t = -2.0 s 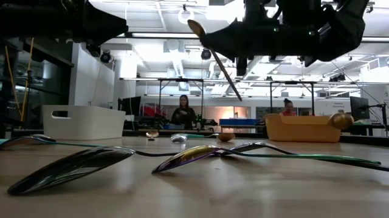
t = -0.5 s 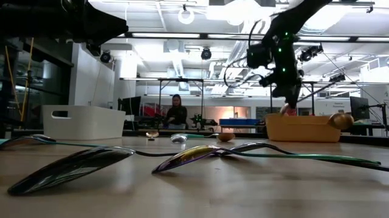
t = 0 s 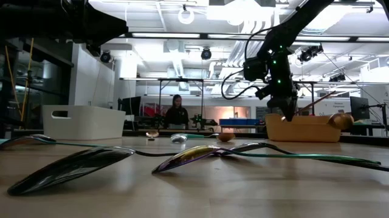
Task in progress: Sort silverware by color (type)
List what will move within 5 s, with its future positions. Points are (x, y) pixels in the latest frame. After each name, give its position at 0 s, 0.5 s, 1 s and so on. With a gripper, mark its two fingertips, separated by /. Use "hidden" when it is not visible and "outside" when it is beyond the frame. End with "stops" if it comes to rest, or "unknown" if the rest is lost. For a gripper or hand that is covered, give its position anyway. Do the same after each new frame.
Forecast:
robot's left gripper: (128, 28)/(126, 24) (128, 28)/(126, 24) (128, 31)/(126, 27) (128, 32)/(127, 29) (128, 32)/(127, 29) (129, 19)/(126, 14) (102, 67)/(91, 60) (64, 128)/(44, 130) (53, 140)/(32, 144) (55, 141)/(45, 143) (46, 153)/(34, 156)
robot's right gripper: (290, 120)/(290, 120) (297, 117)/(298, 115) (245, 75)/(246, 78) (243, 24)/(241, 28) (238, 31)/(237, 35) (238, 28)/(237, 32) (238, 28)/(237, 31) (238, 26)/(237, 29) (236, 20)/(235, 23) stops

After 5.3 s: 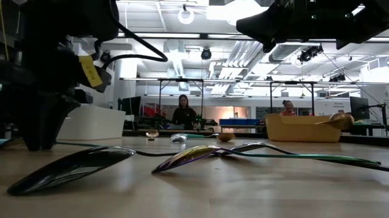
iridescent metal spoon with thin green handle: (52, 144) (84, 96) (153, 37) (165, 38) (168, 37) (166, 39) (145, 60) (99, 87) (95, 104) hidden hidden
robot's left gripper: (46, 155)/(35, 158) (89, 109)/(89, 109) (162, 37)/(162, 37) (171, 43)/(171, 43) (173, 43)/(173, 43) (173, 44)/(173, 44) (140, 60)/(140, 60) (92, 94)/(92, 94) (87, 113)/(87, 114) (85, 115)/(87, 116) (125, 75)/(130, 76)
robot's right gripper: (236, 23)/(235, 27) (236, 23)/(235, 27) (237, 25)/(235, 28) (237, 23)/(235, 26) (237, 25)/(236, 28) (237, 30)/(236, 33) (237, 33)/(236, 37) (238, 38)/(237, 42) stops

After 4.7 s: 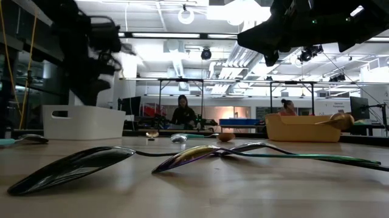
copper metal spoon with bluish handle: (152, 135) (152, 135) (152, 135) (152, 135) (152, 135) (152, 135) (152, 135) (152, 135) (154, 134) (161, 125) (159, 64)
robot's left gripper: (92, 106)/(96, 108) (139, 67)/(145, 67) (161, 92)/(167, 93) (160, 112)/(168, 112) (150, 117)/(158, 117) (154, 127)/(162, 126) (151, 127)/(160, 127) (150, 135)/(158, 135) (153, 136)/(155, 136) (156, 120)/(157, 120) (158, 61)/(158, 61)

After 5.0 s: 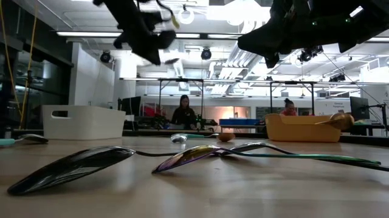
copper metal spoon with bluish handle: (159, 64) (147, 45) (140, 32) (138, 34) (123, 50) (102, 75) (95, 92) (89, 105) (84, 120) hidden hidden
robot's left gripper: (158, 61)/(158, 61) (156, 43)/(156, 43) (143, 27)/(143, 27) (143, 28)/(143, 27) (134, 46)/(134, 46) (93, 88)/(93, 88) (91, 101)/(92, 101) (93, 101)/(94, 101) (98, 95)/(101, 96) (141, 58)/(146, 52) (140, 57)/(145, 51)

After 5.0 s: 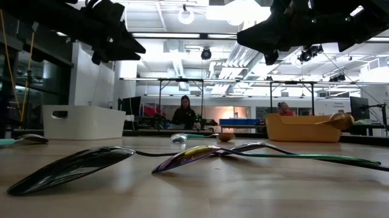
silver spoon with teal plastic handle: (181, 137) (181, 137) (181, 137) (181, 137) (181, 137) (181, 137) (179, 135) (164, 115) (148, 65) (136, 44) (129, 31)
robot's left gripper: (140, 57)/(145, 51) (166, 54)/(174, 49) (178, 104)/(187, 104) (175, 129)/(185, 129) (177, 128)/(187, 127) (178, 136)/(188, 136) (180, 137)/(186, 138) (175, 112)/(177, 112) (157, 51)/(158, 49) (141, 23)/(140, 21) (141, 23)/(140, 20)

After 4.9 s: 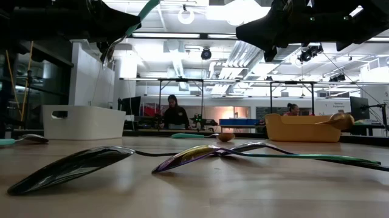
silver spoon with teal plastic handle: (129, 31) (129, 31) (129, 31) (129, 31) (129, 32) (129, 32) (129, 32) (139, 32) (152, 38) (164, 49) (176, 59)
robot's left gripper: (141, 23)/(140, 21) (141, 23)/(140, 20) (141, 23)/(140, 21) (141, 23)/(140, 21) (141, 23)/(140, 21) (141, 24)/(141, 22) (141, 24)/(141, 22) (143, 21)/(143, 19) (176, 36)/(177, 35) (182, 43)/(182, 41) (193, 48)/(193, 46)
robot's right gripper: (236, 30)/(235, 35) (236, 30)/(235, 34) (236, 30)/(235, 34) (236, 30)/(235, 34) (236, 30)/(235, 34) (236, 30)/(235, 34) (236, 30)/(235, 34) (239, 40)/(238, 44) (213, 36)/(213, 41) (190, 31)/(192, 43) (191, 25)/(192, 39)

